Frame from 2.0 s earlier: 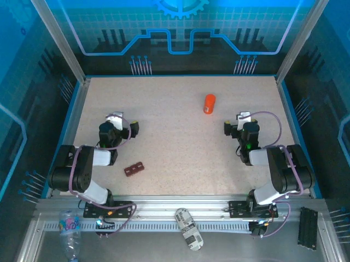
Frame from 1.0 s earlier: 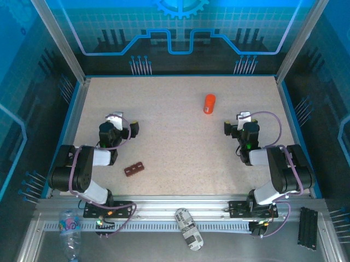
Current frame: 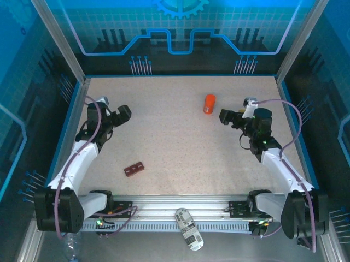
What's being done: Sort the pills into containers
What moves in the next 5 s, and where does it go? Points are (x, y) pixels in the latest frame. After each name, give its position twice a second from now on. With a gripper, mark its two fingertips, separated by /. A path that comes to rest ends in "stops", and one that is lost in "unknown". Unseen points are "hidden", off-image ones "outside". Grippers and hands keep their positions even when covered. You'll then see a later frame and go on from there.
dark red pill organizer: (134, 169) (134, 169) (134, 169) (134, 169) (138, 169) (148, 165) (172, 159) (176, 158) (179, 156) (182, 154) (180, 152)
robot's left gripper: (110, 118)/(126, 110) (121, 152)/(137, 142) (121, 164)/(137, 153) (123, 170)/(139, 159) (128, 170)/(145, 160) (139, 169)/(156, 160) (161, 159)/(178, 152) (181, 146)/(198, 141) (152, 131)/(168, 124) (143, 133)/(160, 126) (138, 135)/(154, 127)
robot's right gripper: (222, 110)/(238, 111) (205, 126)/(220, 125) (206, 126)/(221, 125) (206, 126)/(221, 125) (206, 126)/(222, 125) (208, 127)/(224, 130) (205, 133)/(221, 135) (209, 135)/(224, 137) (195, 155)/(207, 154) (176, 169)/(188, 165) (173, 163)/(185, 158)

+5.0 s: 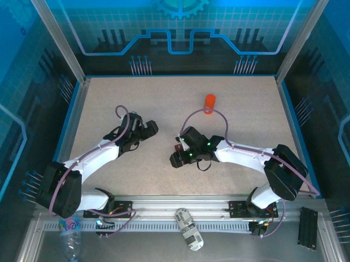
dark red pill organizer: (180, 152) (179, 152) (179, 152) (180, 152) (181, 148) (182, 142) (184, 137) stops
robot's left gripper: (138, 135)/(153, 127) (134, 135)/(149, 126) (135, 136)/(150, 127) (137, 137)/(152, 127) (160, 131)/(169, 121) (173, 131)/(181, 122) (175, 131)/(183, 121) (177, 130)/(184, 120) (174, 130)/(182, 120) (176, 131)/(185, 121) (181, 125)/(190, 115)
robot's right gripper: (174, 162)/(186, 157) (178, 161)/(190, 155) (177, 160)/(188, 155) (180, 159)/(186, 156) (185, 138)/(190, 136) (182, 140)/(187, 138) (182, 142)/(187, 140) stops

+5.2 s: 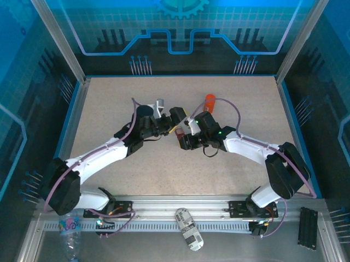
dark red pill organizer: (183, 138) (180, 148) (182, 146) stops
robot's left gripper: (177, 123)/(186, 114) (153, 128)/(164, 118) (153, 129)/(164, 119) (154, 130)/(165, 120) (159, 132)/(174, 129) (161, 135)/(177, 139) (166, 140)/(182, 150) (165, 141)/(180, 151) (161, 137)/(177, 146) (156, 134)/(172, 142) (156, 136)/(173, 143)
robot's right gripper: (180, 144)/(185, 142) (179, 158)/(184, 154) (181, 159)/(191, 152) (198, 142)/(210, 138) (194, 141)/(206, 140) (191, 140)/(203, 141) (189, 141)/(201, 140) stops

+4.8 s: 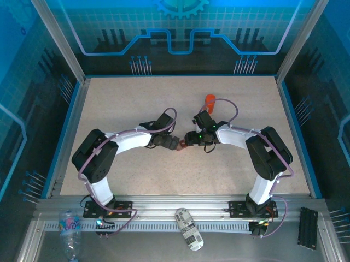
orange pill bottle: (209, 104) (209, 104) (209, 104) (209, 104) (209, 104) (209, 104) (206, 104) (198, 102) (190, 105) (182, 108) (180, 108)
robot's left gripper: (156, 136)/(173, 143) (156, 134)/(173, 139) (155, 122)/(173, 126) (151, 127)/(170, 130) (151, 126)/(169, 129) (151, 127)/(170, 129) (155, 119)/(169, 116) (162, 116)/(175, 119) (172, 109)/(181, 123) (176, 106)/(184, 120) (179, 107)/(184, 118)
robot's right gripper: (188, 142)/(200, 141) (188, 142)/(200, 141) (194, 112)/(207, 111) (202, 93)/(215, 93) (204, 100)/(214, 99) (205, 104)/(214, 103) (203, 101)/(211, 101) (197, 98)/(204, 99) (189, 101)/(194, 103) (182, 107)/(186, 108) (179, 107)/(183, 108)

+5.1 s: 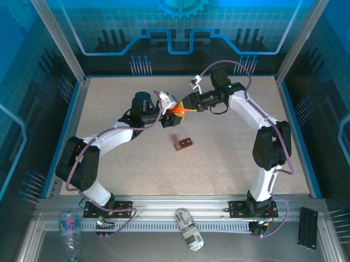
orange pill bottle: (180, 108) (179, 110) (179, 111) (180, 114) (181, 117) (182, 121) (181, 120) (181, 121) (181, 121) (180, 120) (181, 118)
robot's left gripper: (179, 107)/(184, 116) (178, 108)/(185, 119) (179, 111)/(184, 118) (179, 111)/(184, 118) (179, 114)/(184, 120) (181, 122)/(185, 129) (179, 122)/(184, 129) (178, 122)/(183, 129) (179, 124)/(183, 131) (179, 121)/(183, 128) (179, 120)/(184, 127)
robot's right gripper: (179, 107)/(183, 109) (179, 108)/(183, 109) (179, 109)/(183, 111) (180, 109)/(183, 111) (200, 101)/(205, 106) (192, 111)/(200, 115) (187, 112)/(191, 115) (185, 112)/(189, 113) (185, 113)/(191, 112) (180, 111)/(187, 115) (184, 110)/(188, 113)

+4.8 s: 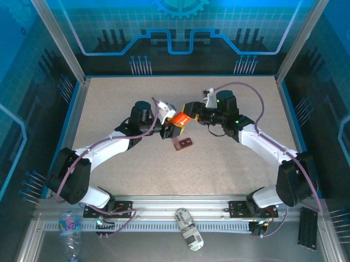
robot's right gripper: (182, 109)/(188, 114) (184, 110)/(188, 111) (186, 106)/(192, 108) (182, 103)/(190, 108) (182, 107)/(186, 109) (181, 110)/(187, 114) (183, 108)/(186, 108) (189, 105)/(194, 110) (184, 103)/(190, 110) (185, 107)/(188, 111) (186, 109)/(188, 109)

